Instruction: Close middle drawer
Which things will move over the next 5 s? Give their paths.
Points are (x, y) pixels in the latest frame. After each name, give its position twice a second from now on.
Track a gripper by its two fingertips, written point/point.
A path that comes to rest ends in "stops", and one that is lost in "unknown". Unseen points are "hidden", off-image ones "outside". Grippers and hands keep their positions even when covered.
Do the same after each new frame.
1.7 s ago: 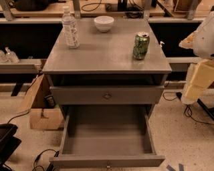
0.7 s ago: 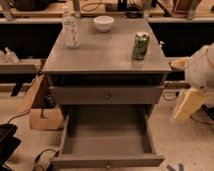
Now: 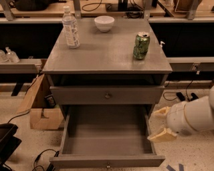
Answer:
grey wooden drawer with knob: (107, 137) (107, 137) (107, 137) (107, 137) (107, 137) (107, 137) (107, 137) (107, 136) (107, 133) (107, 129) (107, 125)
robot gripper: (152, 114)/(148, 138) (143, 129)/(142, 137) (141, 133)/(140, 136) (140, 135)/(140, 138) (138, 145)/(138, 148) outside outside (131, 167)/(131, 170) (123, 164)/(122, 167) (119, 157)/(119, 159) (116, 150)/(116, 152)

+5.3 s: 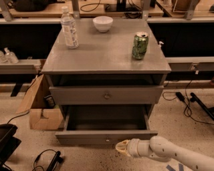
grey wooden drawer with knob: (107, 121) (107, 118) (107, 117) (107, 116) (107, 114) (107, 113) (107, 112) (107, 110) stops
robot gripper: (116, 146)/(116, 148) (112, 138)/(111, 140) (109, 135)/(109, 137) (109, 133)/(109, 135) (109, 130)/(109, 132) (110, 129)/(109, 131) (110, 129)/(110, 131) (111, 124)/(111, 126) (111, 124)/(111, 126) (111, 122)/(108, 131) (111, 123)/(110, 130)

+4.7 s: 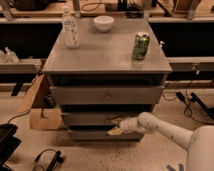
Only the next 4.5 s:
robot gripper: (111, 121)/(107, 133) (112, 124)/(111, 129) (120, 125)/(120, 128) (133, 125)/(133, 128) (148, 122)/(148, 125) (166, 121)/(165, 125) (172, 120)/(171, 124) (172, 118)/(170, 125) (177, 109)/(168, 136) (182, 100)/(168, 146)

